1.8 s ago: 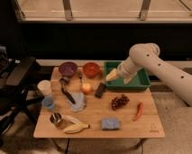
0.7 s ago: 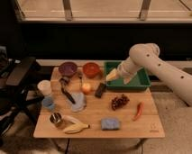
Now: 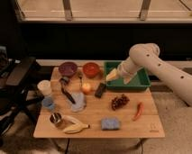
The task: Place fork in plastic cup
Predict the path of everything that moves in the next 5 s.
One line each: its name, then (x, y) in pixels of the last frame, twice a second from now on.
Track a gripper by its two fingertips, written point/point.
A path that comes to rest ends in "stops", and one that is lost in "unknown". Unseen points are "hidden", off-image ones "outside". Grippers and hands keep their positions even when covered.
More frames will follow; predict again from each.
robot's right gripper: (108, 80)/(125, 82) (107, 80)/(124, 82) (98, 79)/(113, 78) (88, 77)/(103, 74) (88, 77)/(103, 74) (82, 75)/(96, 70) (78, 74)/(91, 70) (76, 75)/(89, 71) (75, 77)/(88, 74) (75, 77)/(88, 74) (71, 79)/(84, 75)

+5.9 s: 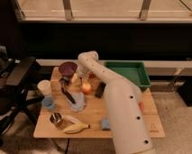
apple: (86, 88) (86, 88) (86, 88) (88, 88) (90, 89) (91, 94) (94, 99) (98, 100) (96, 99) stops
robot's right gripper: (74, 82)/(87, 78) (75, 82)/(87, 79) (80, 81)/(84, 80) (82, 80)/(83, 80) (82, 76)/(83, 76) (84, 72)/(85, 72) (79, 78)/(82, 77) (75, 80)/(86, 76) (74, 81)/(88, 76) (74, 83)/(88, 77) (75, 86)/(84, 82)

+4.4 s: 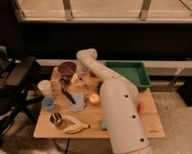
metal fork: (83, 81) (83, 81) (83, 81) (80, 83) (80, 84) (83, 80) (86, 75) (81, 74) (73, 75) (64, 75) (58, 77)
robot's right gripper: (74, 82)/(88, 77) (75, 86)/(85, 81) (79, 83)/(82, 82) (80, 83)/(81, 83) (80, 84)/(81, 83) (84, 81)/(85, 80) (88, 73)/(89, 73) (85, 73)/(85, 73) (84, 73)/(85, 73) (71, 74)/(72, 73) (51, 79)/(52, 79)

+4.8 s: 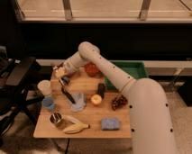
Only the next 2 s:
metal fork: (59, 76) (56, 78) (48, 82) (44, 90) (46, 97)
robot's right gripper: (59, 76)/(60, 75) (52, 79)/(53, 78) (49, 82)/(50, 82) (42, 93)/(43, 92) (46, 97)/(46, 97)

